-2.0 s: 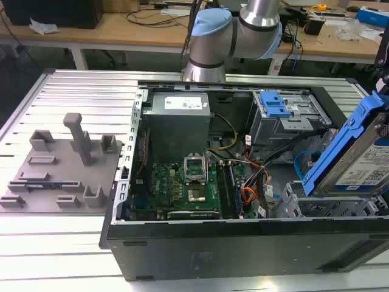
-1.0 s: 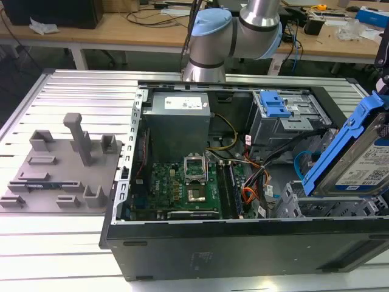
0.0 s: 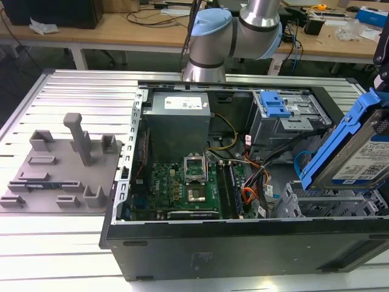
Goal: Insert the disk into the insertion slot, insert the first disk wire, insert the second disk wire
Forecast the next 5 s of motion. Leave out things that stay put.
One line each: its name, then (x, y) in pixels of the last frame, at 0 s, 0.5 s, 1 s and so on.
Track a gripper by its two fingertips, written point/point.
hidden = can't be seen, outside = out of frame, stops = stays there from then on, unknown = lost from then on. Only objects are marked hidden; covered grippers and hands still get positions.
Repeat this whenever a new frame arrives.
gripper: (372, 113)/(387, 131) (372, 113)/(387, 131) (374, 113)/(388, 131) (376, 112)/outside (376, 113)/outside (375, 112)/outside (371, 109)/(385, 126) (368, 108)/(381, 124) (364, 109)/(377, 125) (362, 111)/(375, 127) (360, 113)/(373, 130)

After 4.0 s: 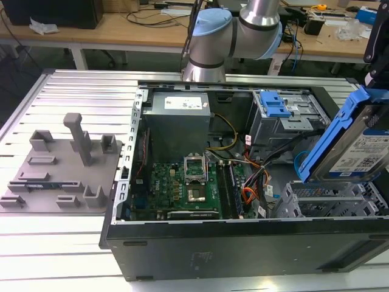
hard disk in blue caddy: (361, 141) (360, 143) (359, 145) (358, 146) (356, 148) (355, 150) (354, 152) (353, 153) (352, 155) (350, 157) (349, 159)
gripper: (364, 109)/(377, 125) (362, 111)/(375, 127) (360, 113)/(373, 130) (359, 116)/(371, 132) (357, 118)/(370, 134) (356, 120)/(368, 136) (355, 122)/(367, 139) (353, 125)/(365, 141) (352, 127)/(363, 144) (350, 130)/(362, 146) (349, 132)/(360, 149)

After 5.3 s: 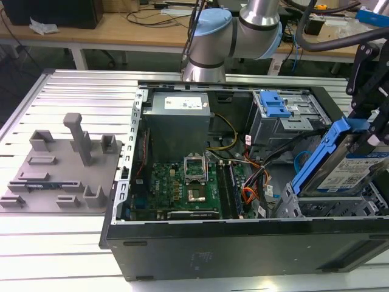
hard disk in blue caddy: (348, 161) (341, 170) (334, 179) (328, 188) (321, 197) (318, 201) stops
gripper: (347, 134)/(358, 151) (344, 139)/(355, 155) (341, 144)/(351, 160) (336, 150)/(346, 166) (333, 151)/(345, 171) (331, 145)/(349, 176) (331, 145)/(349, 177) (330, 146)/(348, 177) (330, 146)/(348, 177) (331, 149)/(351, 180) (333, 156)/(355, 186)

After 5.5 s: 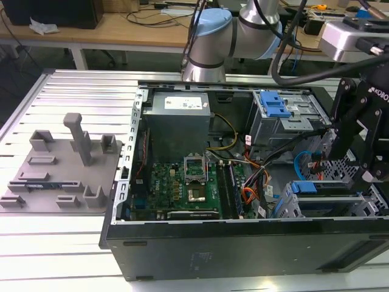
gripper: (335, 159)/(357, 188) (327, 144)/(346, 168) (325, 141)/(346, 161) (331, 146)/(353, 165) (344, 146)/(368, 165) (333, 134)/(354, 149) (331, 135)/(347, 147) (330, 142)/(340, 150) (331, 142)/(342, 150) (335, 143)/(346, 150) (331, 146)/(341, 154)

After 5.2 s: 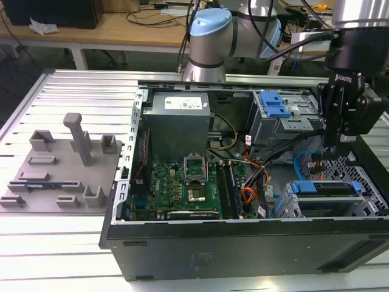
gripper: (330, 147)/(340, 155) (328, 149)/(338, 157) (326, 149)/(336, 157) (326, 149)/(336, 157) (326, 149)/(335, 157) (326, 149)/(335, 156) (326, 150)/(335, 157) (325, 150)/(334, 156) (325, 151)/(332, 156) (326, 151)/(330, 154) (327, 151)/(329, 153)

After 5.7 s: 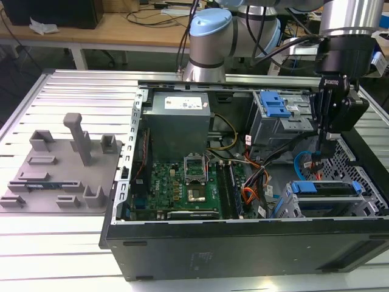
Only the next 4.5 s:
disk power wire with black connector: (323, 156) (324, 158) (325, 160) (326, 162) (326, 162) (326, 161) (327, 162) (330, 163) (332, 166) (334, 169)
gripper: (324, 152)/(326, 153) (325, 155)/(327, 157) (327, 159)/(329, 160) (331, 161)/(333, 162) (329, 158)/(331, 160) (329, 156)/(331, 158) (331, 156)/(333, 159) (336, 163)/(337, 165) (338, 167)/(340, 170) (339, 167)/(341, 170)

